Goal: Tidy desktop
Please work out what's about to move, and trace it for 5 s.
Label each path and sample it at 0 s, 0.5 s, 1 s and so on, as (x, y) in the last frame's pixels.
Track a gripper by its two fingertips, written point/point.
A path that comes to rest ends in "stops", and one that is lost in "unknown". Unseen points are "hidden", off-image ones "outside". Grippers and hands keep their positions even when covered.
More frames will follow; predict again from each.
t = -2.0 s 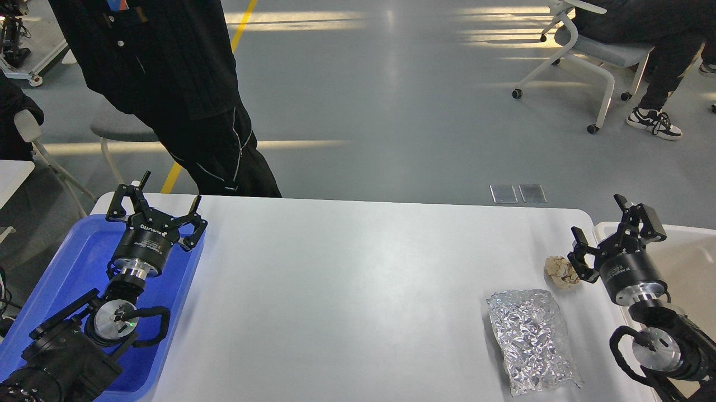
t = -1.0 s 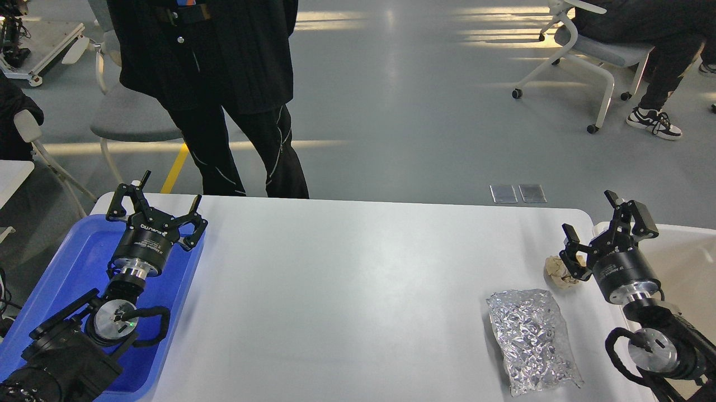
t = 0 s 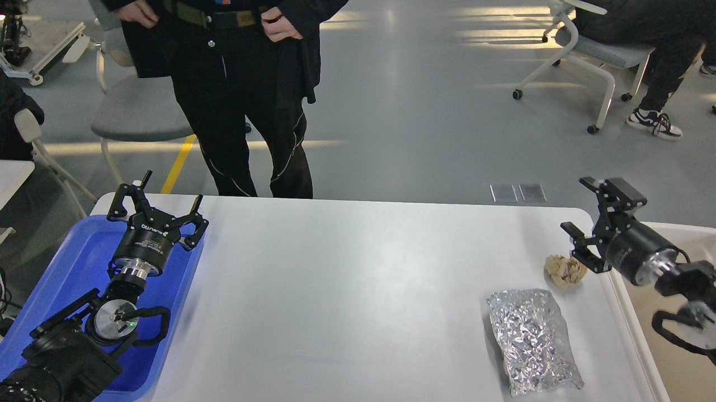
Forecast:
silver foil bag: (530, 339) (530, 339) (530, 339) (530, 339) (530, 339) (539, 340) (540, 335) (548, 308) (574, 270) (597, 236) (620, 217)
robot's right gripper: (585, 177)/(569, 217) (534, 207)/(551, 238) (516, 251)/(547, 267) (535, 326)/(572, 322) (539, 333)/(565, 329) (558, 332)/(558, 332) (554, 331)/(554, 331) (562, 305)/(562, 305) (593, 264)/(593, 264) (614, 225)/(614, 225) (639, 210)/(639, 210)

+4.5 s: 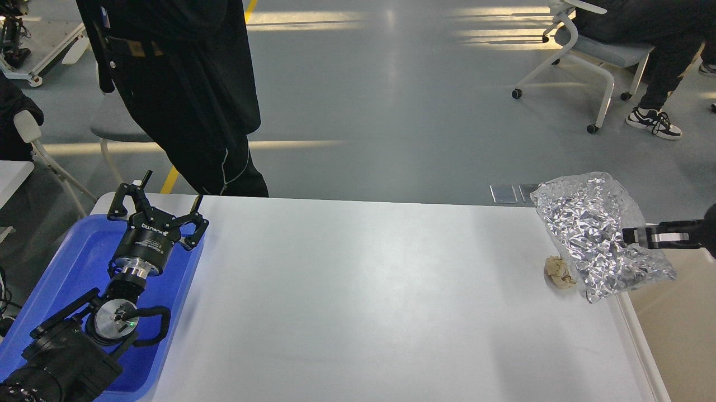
silver foil bag: (597, 234) (622, 216) (688, 202) (710, 240) (710, 278) (706, 304) (701, 307) hidden hidden hidden hidden
robot's right gripper: (614, 224)/(614, 224) (642, 210)/(642, 210) (708, 213)/(708, 213) outside outside outside outside outside outside outside outside

